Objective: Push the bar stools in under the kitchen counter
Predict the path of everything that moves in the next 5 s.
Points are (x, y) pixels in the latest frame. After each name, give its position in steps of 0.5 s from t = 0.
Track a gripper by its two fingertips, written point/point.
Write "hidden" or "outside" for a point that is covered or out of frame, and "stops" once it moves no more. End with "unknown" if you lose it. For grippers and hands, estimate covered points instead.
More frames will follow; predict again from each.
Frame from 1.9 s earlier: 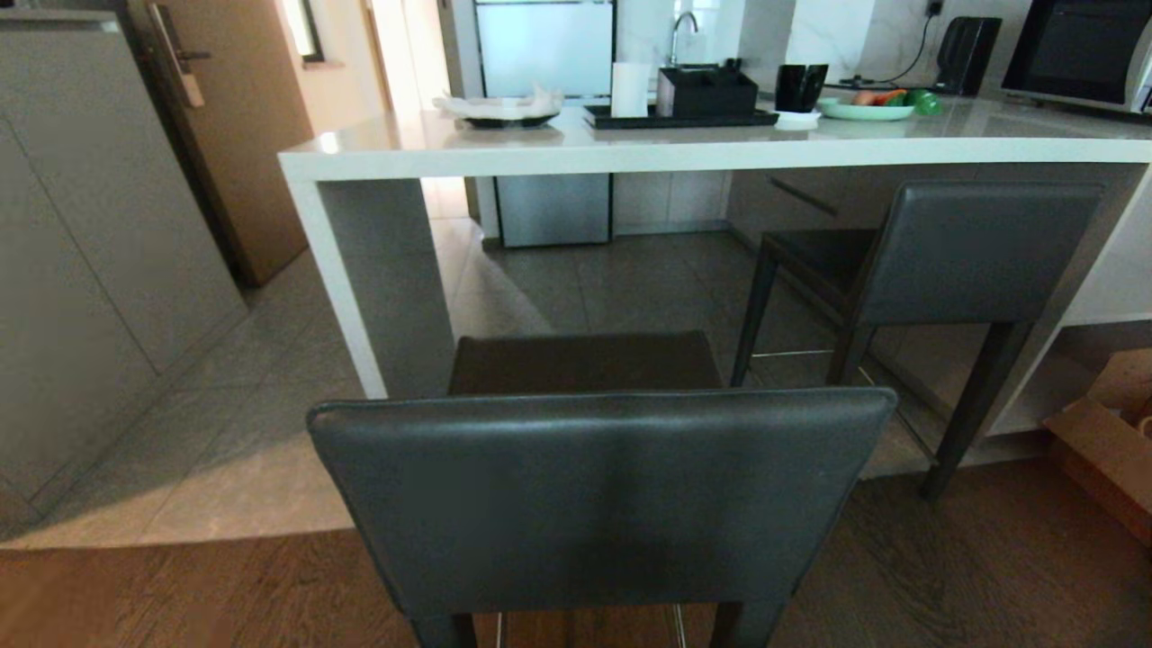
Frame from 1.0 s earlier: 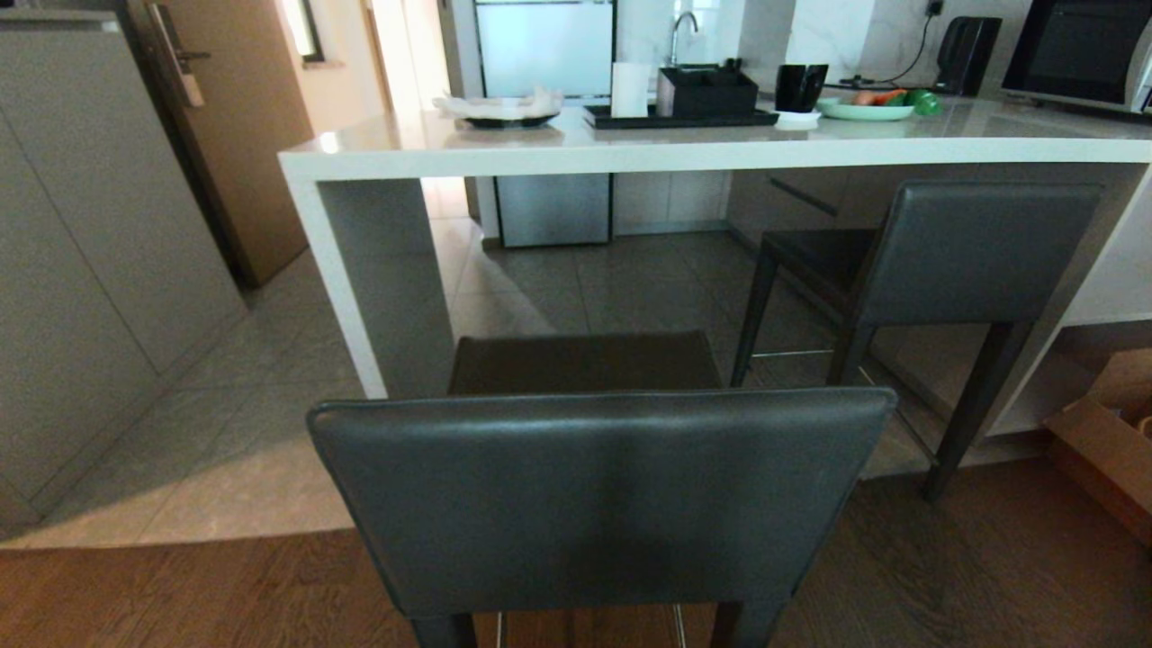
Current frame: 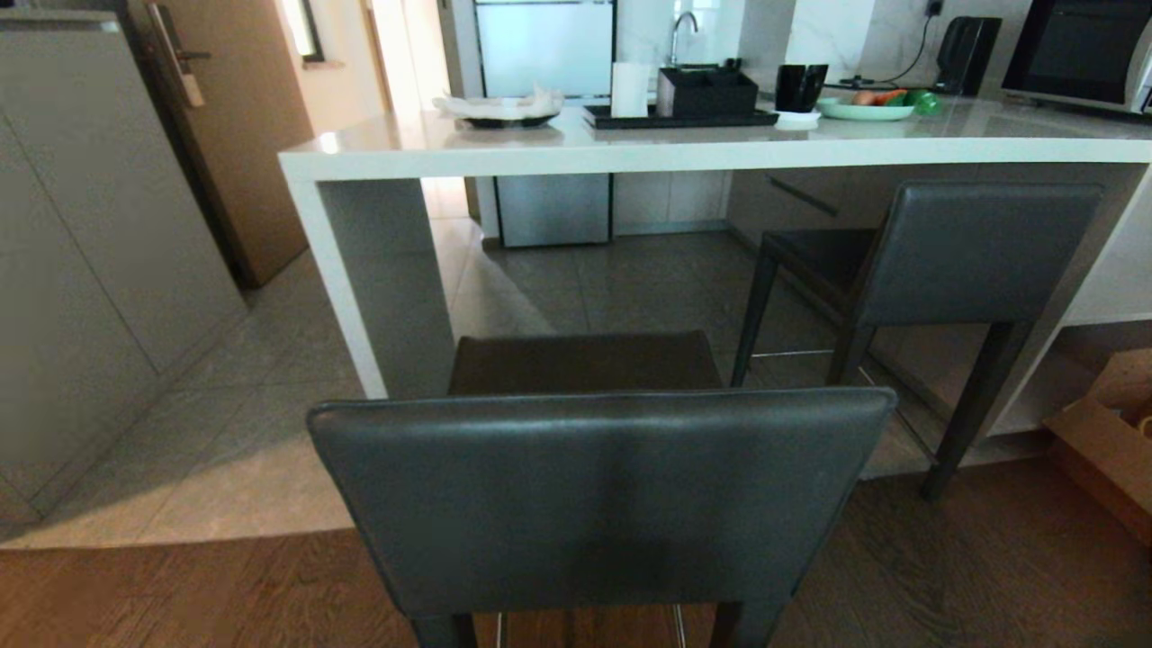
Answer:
dark leather bar stool: (598, 486) (598, 486) (598, 486) (598, 486) (598, 486) (598, 486) (601, 484) (604, 474) (592, 450) (595, 441) (599, 432)
robot's left gripper: outside outside outside outside (169, 405)/(173, 404) (301, 420)/(304, 420) (369, 398)/(372, 398) (410, 397)/(413, 397) (425, 392)/(428, 392) (433, 386)/(435, 386) (428, 351)/(431, 351)
robot's right gripper: outside outside outside outside (1085, 415)/(1087, 415) (913, 410)/(915, 410) (864, 419)/(865, 419) (808, 397)/(810, 396) (765, 357)/(767, 356) (764, 356)/(766, 355) (767, 373)/(769, 373)

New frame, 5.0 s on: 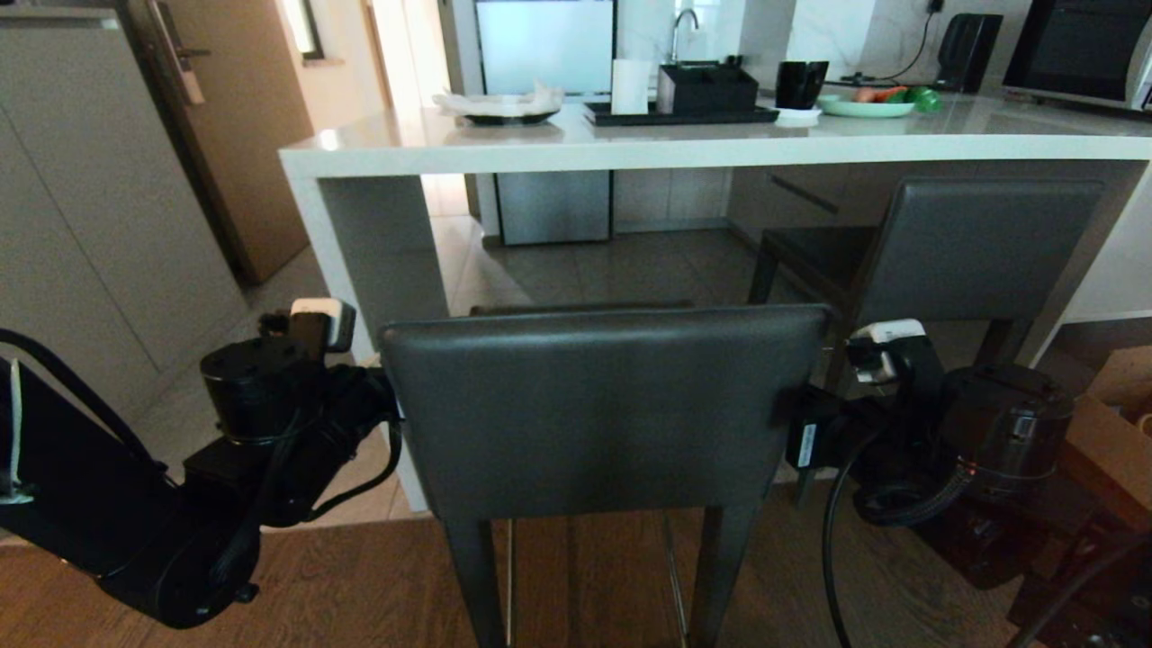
dark leather bar stool: (599, 432) (596, 432) (593, 431) (589, 430) (587, 429) (584, 428) stops
robot's left gripper: (428, 351)/(431, 351) (423, 342)/(426, 342) (412, 343)/(414, 343) (412, 341)/(415, 342) (413, 343)/(416, 343) (412, 344)/(415, 344) (412, 343)/(415, 343) (413, 344)/(415, 344) (396, 347)/(398, 347) (344, 355)/(346, 355) (293, 408)/(296, 408)
robot's right gripper: (767, 373)/(769, 373) (763, 371)/(764, 370) (760, 366)/(762, 366) (760, 365)/(761, 365) (758, 367)/(760, 367) (749, 356)/(750, 355) (745, 355)/(746, 355) (744, 358)/(746, 358) (756, 352)/(758, 352) (804, 352)/(805, 352) (882, 383)/(884, 382)

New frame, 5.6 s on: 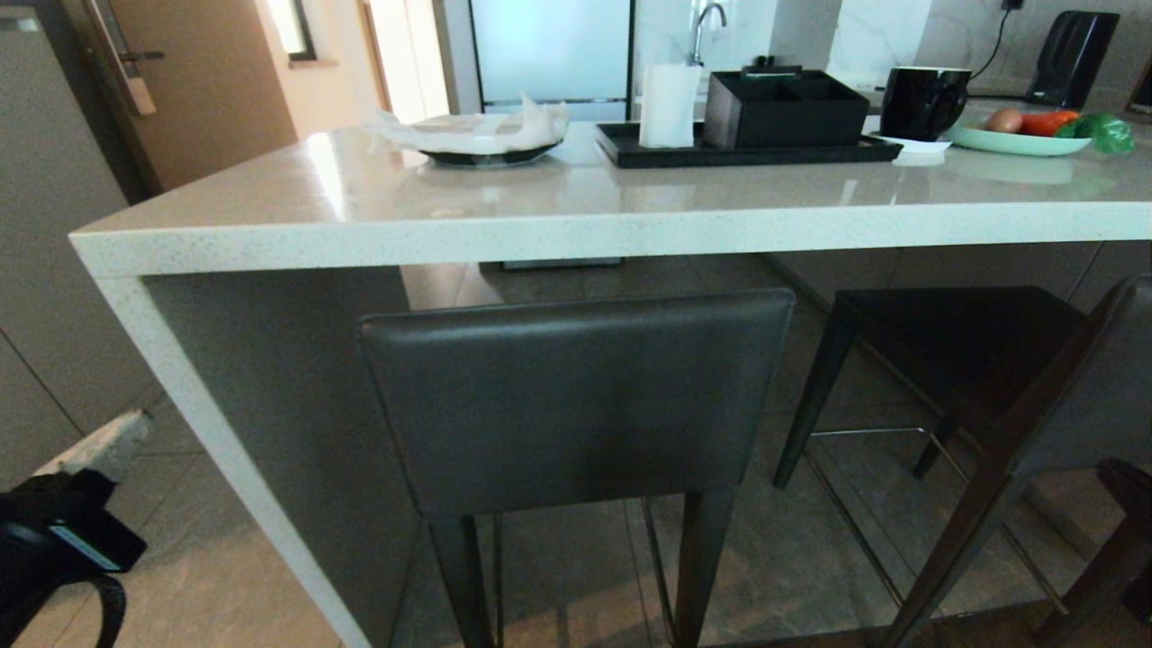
dark leather bar stool: (578, 423) (578, 423) (578, 423) (578, 423) (578, 423) (578, 423) (578, 423) (523, 423) (431, 424) (361, 424) (306, 423)
robot's left gripper: (160, 396)/(164, 396) outside outside outside outside outside outside outside outside outside outside
robot's right gripper: (1109, 437)/(1112, 436) outside outside outside stops

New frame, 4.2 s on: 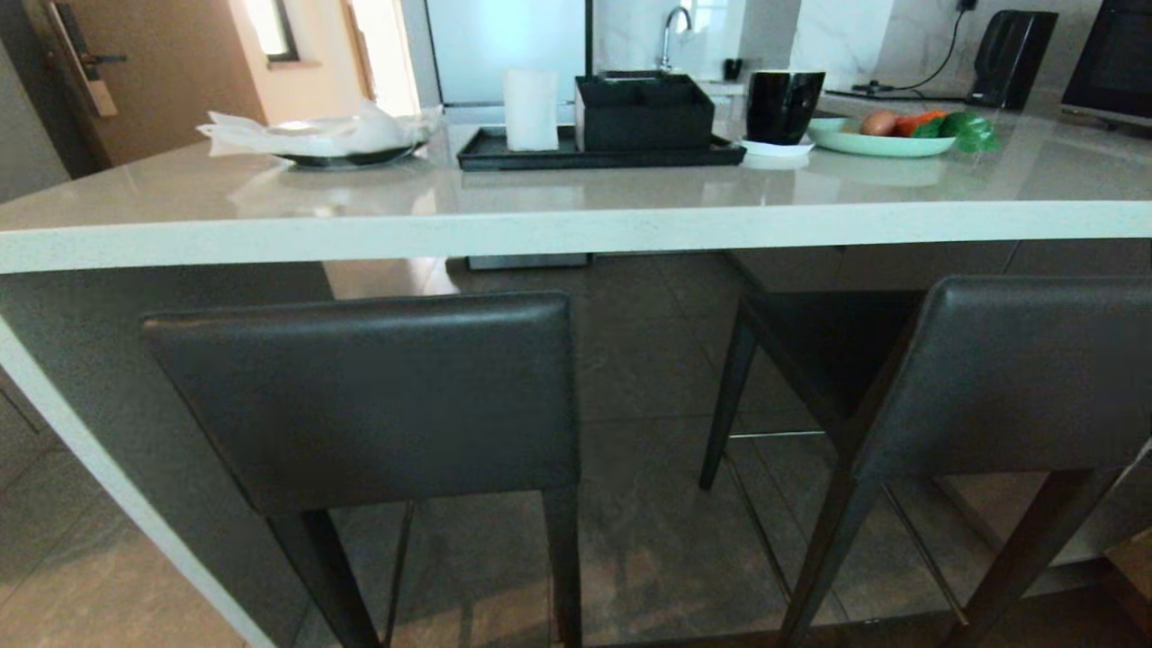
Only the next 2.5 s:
dark leather bar stool: (394, 425) (339, 424) (306, 423) (315, 439) (328, 460) (331, 464)

